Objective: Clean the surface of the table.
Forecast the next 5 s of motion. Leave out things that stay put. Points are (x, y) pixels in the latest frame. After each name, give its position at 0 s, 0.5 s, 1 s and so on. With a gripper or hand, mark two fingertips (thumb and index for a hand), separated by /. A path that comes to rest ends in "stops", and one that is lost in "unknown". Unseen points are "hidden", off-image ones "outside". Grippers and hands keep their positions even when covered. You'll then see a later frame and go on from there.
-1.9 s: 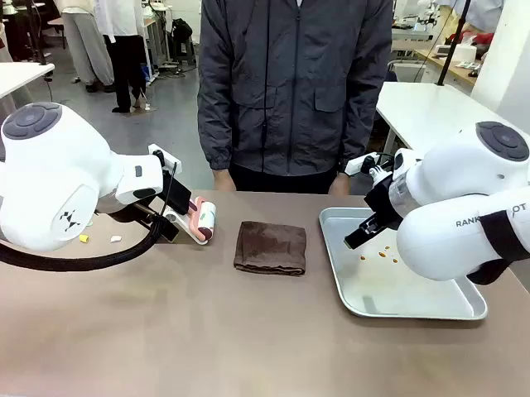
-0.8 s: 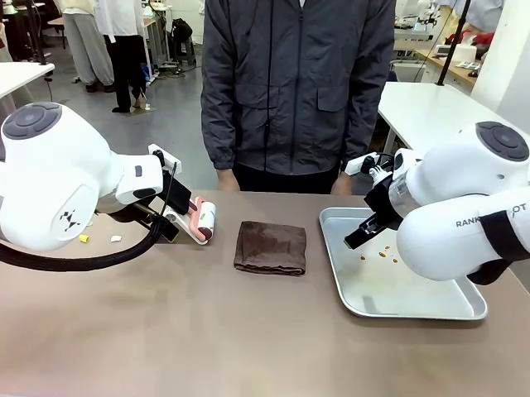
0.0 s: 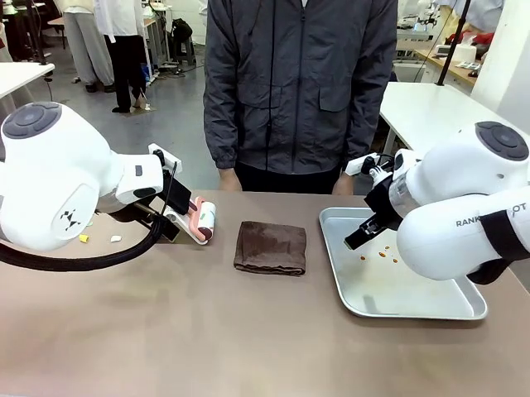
robot's left gripper: (174, 239)/(145, 220) (159, 228)/(124, 219) (74, 156)/(44, 169) outside outside outside outside (24, 121)/(2, 149) (82, 143)/(54, 161) (118, 162)/(92, 173) (129, 156)/(110, 172)
robot's right gripper: (374, 225)/(347, 243) (398, 237)/(365, 240) (461, 209)/(433, 184) outside outside outside outside (496, 207)/(481, 173) (406, 205)/(380, 183) (340, 225)/(310, 212) (318, 245)/(288, 234)

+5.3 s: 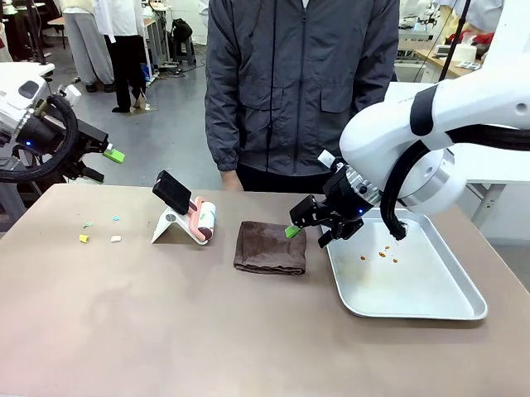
pink lint roller with black handle: (189, 208) (189, 208) (189, 208) (189, 208) (189, 208) (189, 208) (189, 208) (190, 206) (191, 204) (185, 195) (153, 157)
brown cloth: (271, 248) (271, 248) (271, 248) (271, 248) (271, 248) (271, 248) (271, 248) (270, 248) (269, 248) (269, 238) (266, 193)
robot's left gripper: (123, 161)/(105, 180) (129, 156)/(111, 174) (153, 162)/(133, 183) (170, 168)/(150, 188) (181, 172)/(160, 191) (182, 178)/(160, 196) (177, 190)/(174, 192) (176, 190)/(174, 191) (178, 187)/(173, 191) (176, 183)/(171, 187) (139, 148)/(136, 155)
robot's right gripper: (318, 245)/(288, 235) (321, 245)/(290, 234) (320, 248)/(286, 236) (309, 248)/(276, 235) (310, 252)/(277, 239) (311, 249)/(278, 237) (292, 248)/(291, 248) (292, 247)/(289, 246) (290, 247)/(288, 246) (289, 240)/(287, 239) (269, 179)/(267, 178)

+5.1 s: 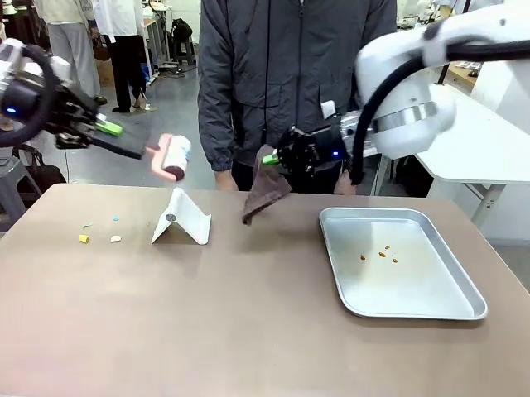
pink lint roller with black handle: (147, 149) (88, 138) (25, 163) (4, 174) stops
brown cloth: (266, 184) (331, 211) (401, 202) (455, 203) (463, 204) (461, 204) (461, 204) (461, 204) (458, 208) (450, 216) (432, 233)
hand on the right: (335, 194)/(342, 203) outside (337, 194)/(343, 203) (337, 194)/(343, 203) (337, 194)/(343, 202) (336, 193)/(342, 201) (335, 179)/(338, 190) (345, 163)/(359, 179) (357, 161)/(384, 179) (359, 162)/(386, 180) (355, 164)/(382, 183)
robot's left gripper: (125, 137)/(123, 145) (49, 117)/(51, 129) outside outside stops
robot's right gripper: (266, 167)/(265, 165) (329, 182)/(330, 180) (412, 170)/(412, 168) (471, 176)/(472, 173) (476, 179)/(477, 177) (476, 179)/(477, 176) (476, 179)/(477, 176) (476, 179)/(477, 176) (476, 179)/(477, 176) (460, 190)/(461, 188) (438, 213)/(437, 212)

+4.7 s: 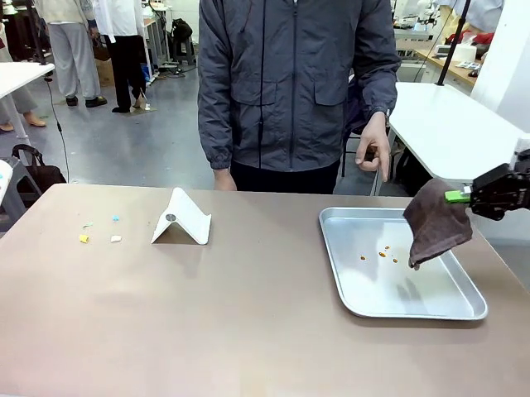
brown cloth: (436, 222) (430, 240) (413, 250) (398, 251) (384, 252) (373, 253) (381, 255) (389, 257) (397, 251) (404, 240) (412, 214)
hand on the left: (235, 194)/(229, 203) (234, 195)/(227, 204) (229, 198)/(223, 207) (221, 202)/(214, 211) (212, 207)/(206, 216) (207, 210)/(201, 218) (216, 204)/(210, 213) (225, 198)/(219, 208) (234, 195)/(227, 204) (242, 192)/(235, 201) (245, 192)/(238, 201)
hand on the right: (358, 163)/(385, 181) (354, 165)/(380, 184) (344, 168)/(368, 187) (338, 178)/(356, 193) (332, 189)/(343, 199) (329, 196)/(334, 204) (332, 195)/(338, 202) (335, 193)/(341, 200) (339, 193)/(345, 202) (342, 194)/(348, 203) (345, 194)/(351, 203)
robot's right gripper: (447, 199)/(447, 197) (434, 219)/(433, 218) (413, 235)/(412, 234) (389, 246)/(389, 245) (370, 248)/(369, 247) (346, 243)/(345, 242) (348, 251)/(347, 251) (370, 252)/(369, 251) (395, 248)/(394, 247) (390, 219)/(389, 218) (409, 188)/(409, 186)

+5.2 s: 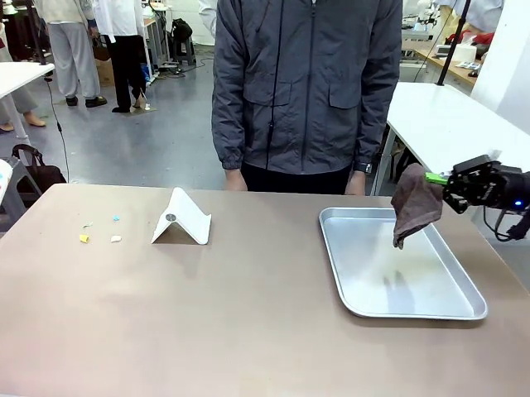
pink lint roller with black handle: (3, 174) (3, 174) (3, 174) (3, 176) (3, 178) (2, 180) (8, 203) (27, 230) (34, 226) (41, 223) (50, 219)
brown cloth: (415, 203) (431, 205) (427, 207) stops
hand on the left: (246, 193)/(239, 201) (246, 192)/(240, 201) (244, 191)/(238, 199) (243, 190)/(238, 198) (243, 189)/(237, 197) (242, 189)/(237, 195) (244, 189)/(238, 195) (242, 187)/(236, 193) (239, 187)/(233, 193) (235, 188)/(229, 193) (232, 188)/(227, 194)
hand on the right: (346, 194)/(352, 203) (345, 194)/(351, 202) (342, 193)/(349, 201) (341, 193)/(347, 200) (339, 193)/(345, 200) (338, 193)/(344, 199) (339, 192)/(344, 199) (336, 191)/(341, 198) (334, 191)/(339, 198) (331, 191)/(336, 198) (328, 191)/(334, 198)
robot's left gripper: outside outside outside outside outside outside outside outside outside (2, 213)/outside (22, 207)/(17, 214)
robot's right gripper: (422, 181)/(423, 179) (435, 181)/(435, 179) stops

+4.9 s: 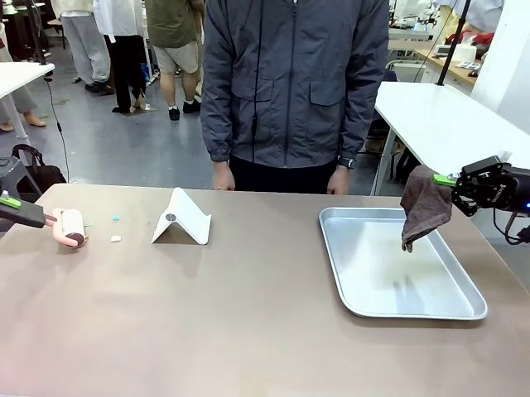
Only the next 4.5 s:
pink lint roller with black handle: (46, 220) (67, 215) (89, 212) (99, 210) (77, 194) (35, 185) (15, 208) (15, 210) (15, 210) (19, 204)
yellow paper scrap: (84, 238) hidden (115, 222) (134, 221) (115, 202) (70, 190) (35, 210) (35, 212) (35, 212) (43, 207)
green paper scrap: (88, 224) hidden (99, 209) hidden (112, 187) (69, 170) (34, 184) (35, 185) (35, 185) (43, 182)
blue paper scrap: (115, 218) (115, 218) (115, 218) hidden hidden hidden (49, 200) (49, 202) (49, 202) (56, 198)
white paper scrap: (116, 239) (116, 239) (116, 239) hidden (116, 236) hidden hidden hidden hidden (55, 221)
hand on the left: (233, 188)/(227, 194) (232, 188)/(226, 194) (232, 188)/(226, 194) (232, 188)/(226, 195) (232, 189)/(226, 196) (233, 192)/(227, 200) (233, 196)/(227, 204) stops
hand on the right: (329, 191)/(335, 198) (326, 192)/(333, 199) (326, 192)/(333, 199) (326, 192)/(332, 200) (327, 193)/(334, 200) (330, 195)/(336, 202) (333, 197)/(339, 205) stops
robot's left gripper: (17, 208)/(11, 216) (44, 202)/(38, 210) (73, 199)/(68, 206) (82, 198)/(76, 205) (60, 181)/(56, 189) outside outside stops

